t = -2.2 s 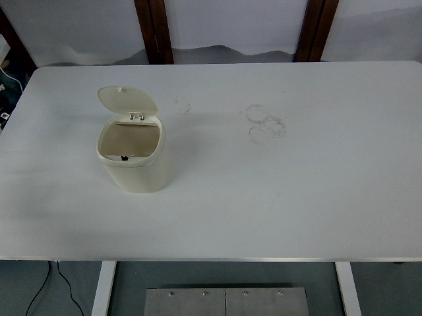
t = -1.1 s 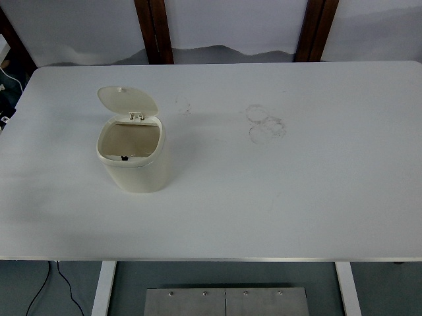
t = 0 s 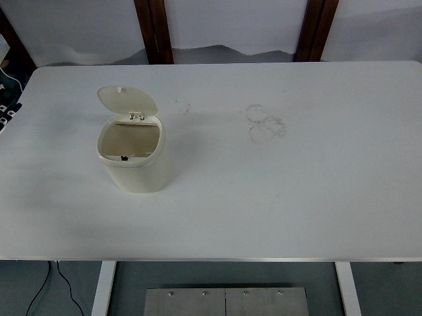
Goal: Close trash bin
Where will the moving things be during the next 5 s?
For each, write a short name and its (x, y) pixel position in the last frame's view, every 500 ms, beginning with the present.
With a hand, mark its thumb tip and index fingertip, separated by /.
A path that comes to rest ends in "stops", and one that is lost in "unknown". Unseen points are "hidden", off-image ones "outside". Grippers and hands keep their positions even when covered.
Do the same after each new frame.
black and white robot hand: outside (42, 61)/(38, 49) (98, 41)/(93, 27) (126, 49)/(124, 26) (140, 64)/(142, 37) (141, 82)/(146, 52) (141, 104)/(150, 74) (127, 122)/(141, 91) (122, 134)/(138, 103) (129, 143)/(144, 114) (132, 151)/(147, 122)

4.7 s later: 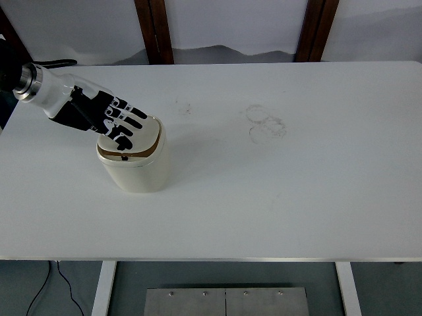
cream trash bin with hinged lid: (132, 153) (132, 153) (132, 153) (132, 155) (126, 160) stops
black and white robot hand: (131, 147)/(146, 118) (133, 153)/(148, 124) (134, 154)/(148, 125) (133, 155)/(147, 126) (131, 156)/(146, 127) (132, 134)/(148, 103) (134, 43)/(140, 28) outside outside outside (2, 33)/(15, 18)

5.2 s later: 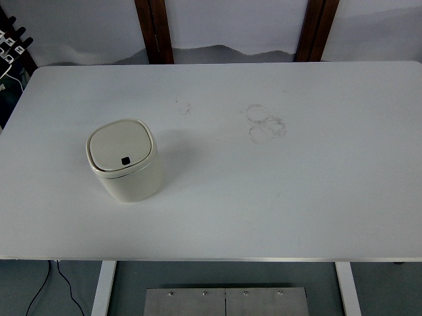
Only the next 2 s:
black and white robot hand: (2, 33)/(15, 18) (2, 51)/(8, 36) (3, 58)/(5, 44) stops

